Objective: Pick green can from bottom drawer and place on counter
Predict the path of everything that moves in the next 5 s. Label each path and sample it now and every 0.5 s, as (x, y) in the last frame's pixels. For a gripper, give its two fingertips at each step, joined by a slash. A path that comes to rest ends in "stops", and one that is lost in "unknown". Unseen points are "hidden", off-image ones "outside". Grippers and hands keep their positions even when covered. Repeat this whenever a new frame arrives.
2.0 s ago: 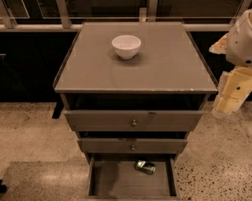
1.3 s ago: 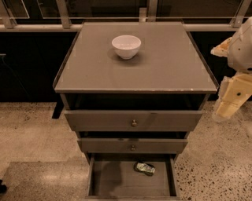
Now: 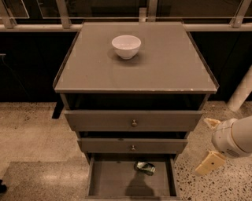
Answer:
robot gripper with yellow fingers: (204, 119)/(196, 172) (211, 133)/(196, 184) (203, 152)/(187, 196) (194, 163)/(180, 199) (194, 168)/(180, 199) (190, 165)/(172, 199) (183, 163)/(164, 197) (182, 164)/(163, 197) (180, 163)/(161, 194) (177, 161)/(158, 191) (172, 161)/(154, 189)

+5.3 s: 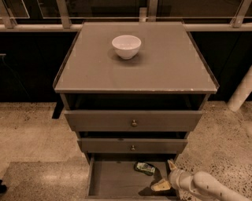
robot gripper with yellow fingers: (169, 160)/(152, 188) (166, 163)/(149, 189) (165, 163)/(147, 187) (162, 164)/(145, 186) (157, 162)/(140, 184) (153, 158)/(136, 181) (149, 158)/(135, 177) (146, 160)/(138, 172) (145, 162)/(138, 171) (147, 163)/(140, 171) (152, 165)/(144, 174)

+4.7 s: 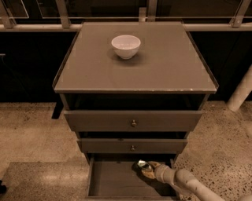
crushed green can: (146, 167) (149, 170) (149, 172) (149, 172) (152, 170) (152, 167) (152, 163) (154, 156) (161, 143) (166, 131) (169, 121)
robot gripper with yellow fingers: (148, 162)/(142, 171) (152, 166)/(144, 174) (154, 168)/(145, 177) (154, 167)/(145, 177) (156, 164)/(147, 176) (156, 160)/(148, 174) (155, 156)/(147, 171) (157, 148)/(150, 165) (163, 135)/(157, 153) (167, 122)/(163, 141) (169, 112)/(165, 132)

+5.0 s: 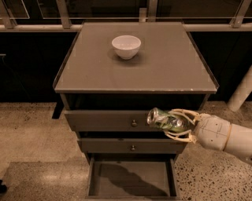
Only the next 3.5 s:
crushed green can: (169, 121) (168, 108) (167, 92) (170, 79) (176, 70) (177, 66) (178, 64) (178, 64)
robot gripper with yellow fingers: (169, 112)/(165, 132) (169, 98)/(164, 119) (167, 83)/(163, 103) (169, 69)/(166, 90) (176, 60)/(172, 79) (178, 57)/(174, 76) (179, 55)/(175, 73) (179, 55)/(175, 72)

